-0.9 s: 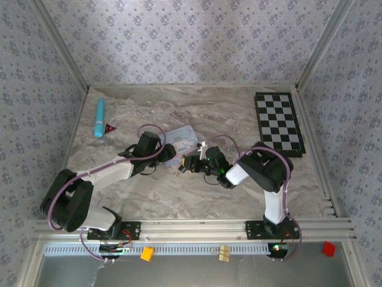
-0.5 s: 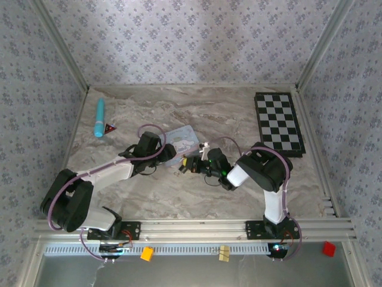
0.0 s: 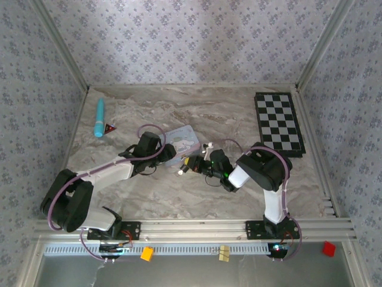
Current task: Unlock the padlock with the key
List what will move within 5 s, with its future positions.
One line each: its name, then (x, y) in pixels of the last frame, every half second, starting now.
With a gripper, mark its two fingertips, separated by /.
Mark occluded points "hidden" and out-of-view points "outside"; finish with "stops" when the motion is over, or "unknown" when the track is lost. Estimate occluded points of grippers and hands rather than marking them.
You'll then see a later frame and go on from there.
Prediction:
light blue cartoon tin box: (181, 145) (182, 145) (184, 145) (186, 145) (186, 142) (188, 135) (189, 122) (184, 121) stops
small black padlock with key: (184, 169) (187, 167) (190, 165) (194, 163) (199, 162) (207, 165) (218, 173) (219, 173) (222, 165) (224, 162) (224, 162)
robot's left gripper: (162, 158)/(173, 152) (162, 158)/(173, 152) (162, 158)/(173, 152) (163, 158)/(174, 152) (164, 157)/(175, 151) (165, 145)/(176, 140) (163, 126)/(176, 125) (151, 129)/(165, 127) (135, 151)/(151, 148) (125, 154)/(143, 151) (121, 154)/(141, 150)
robot's right gripper: (187, 160)/(187, 160) (190, 158)/(190, 158) (194, 157)/(194, 157) (198, 156)/(198, 156) (200, 154)/(200, 154) (213, 156)/(213, 156) (220, 166)/(220, 166) (219, 165)/(219, 165) (223, 154)/(223, 154) (223, 155)/(223, 155) (219, 154)/(227, 155)

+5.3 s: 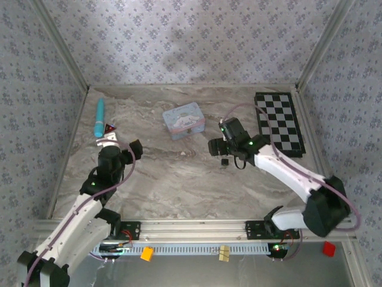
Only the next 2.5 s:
robot's left gripper: (114, 147)/(135, 141) (100, 143)/(122, 136) (97, 146)/(117, 140) (103, 140)/(123, 137) stops
robot's right gripper: (214, 146)/(233, 142) (247, 144)/(270, 142) (252, 144)/(274, 144) (252, 139)/(273, 137) stops

